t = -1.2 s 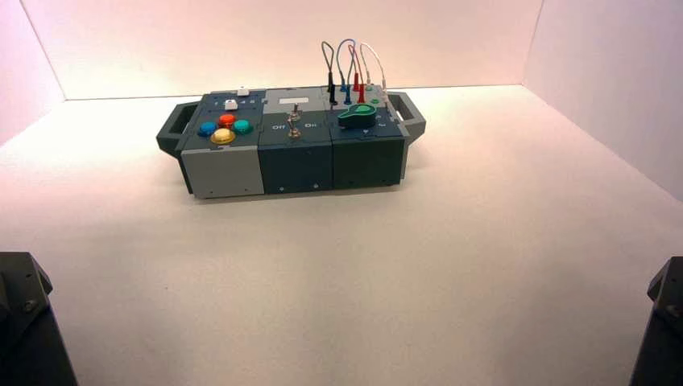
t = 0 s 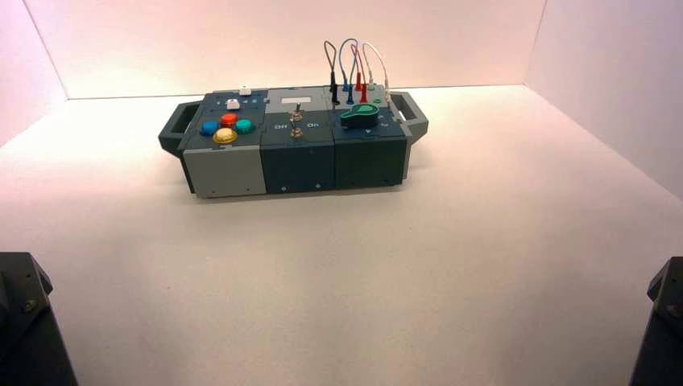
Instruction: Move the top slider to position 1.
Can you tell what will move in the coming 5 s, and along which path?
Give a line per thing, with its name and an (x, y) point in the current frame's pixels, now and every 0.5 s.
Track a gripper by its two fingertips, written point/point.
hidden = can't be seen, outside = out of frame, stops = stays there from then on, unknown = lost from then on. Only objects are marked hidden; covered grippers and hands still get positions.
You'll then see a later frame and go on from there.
white slider knob: (245, 92) (245, 92) (245, 92) (245, 92) (245, 92) (245, 92) (243, 92) (241, 92) (230, 92) (223, 93) (222, 93)
robot's left gripper: outside outside (242, 34)/(242, 34) (265, 79)/(265, 79) (269, 83)/(269, 83) (265, 84)/(265, 84) (262, 88)/(262, 88) (248, 88)/(248, 88) (236, 85)/(236, 85) (225, 86)/(225, 86) (217, 76)/(217, 76)
robot's right gripper: outside outside (544, 2)/(544, 2) (482, 4)/(482, 4) (467, 3)/(468, 3) (464, 7)/(464, 7) (462, 13)/(463, 13) stops

